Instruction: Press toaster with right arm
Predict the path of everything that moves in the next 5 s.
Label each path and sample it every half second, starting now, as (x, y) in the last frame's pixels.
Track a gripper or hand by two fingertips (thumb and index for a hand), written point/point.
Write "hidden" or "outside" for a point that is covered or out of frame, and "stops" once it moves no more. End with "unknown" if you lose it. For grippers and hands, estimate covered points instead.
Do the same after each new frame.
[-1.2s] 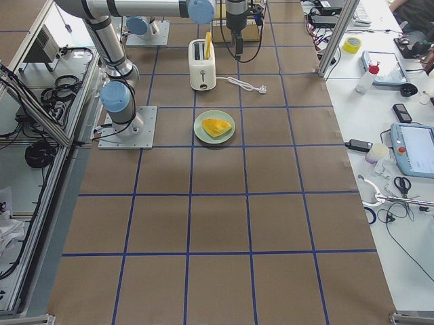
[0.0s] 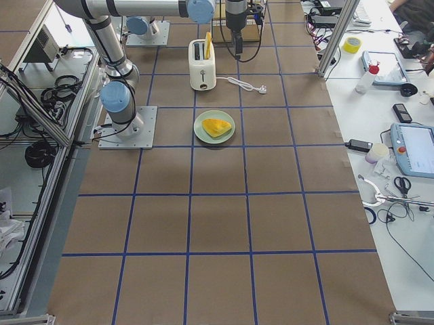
robot gripper: (238, 59)/(239, 58) (220, 55)/(222, 54) (208, 57)/(209, 56) (199, 62)/(200, 61) (198, 66)/(200, 66) (201, 70)/(203, 70) (202, 72)/(204, 72) (203, 73)/(204, 73) (202, 76)/(204, 76) (202, 78)/(204, 78) (201, 80)/(203, 80)
human hand: outside outside outside outside outside (366, 32)/(357, 28) (369, 21)/(361, 17) (371, 10)/(364, 7) outside outside outside

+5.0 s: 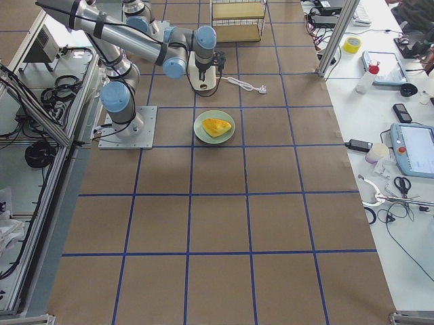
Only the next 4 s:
robot gripper: (201, 80)/(203, 80) (201, 83)/(203, 83) (204, 79)/(206, 79) (207, 73)/(209, 73) (216, 66)/(218, 66) (225, 58)/(227, 58) (234, 52)/(236, 51) (237, 52)/(239, 51) (241, 52)/(242, 51)

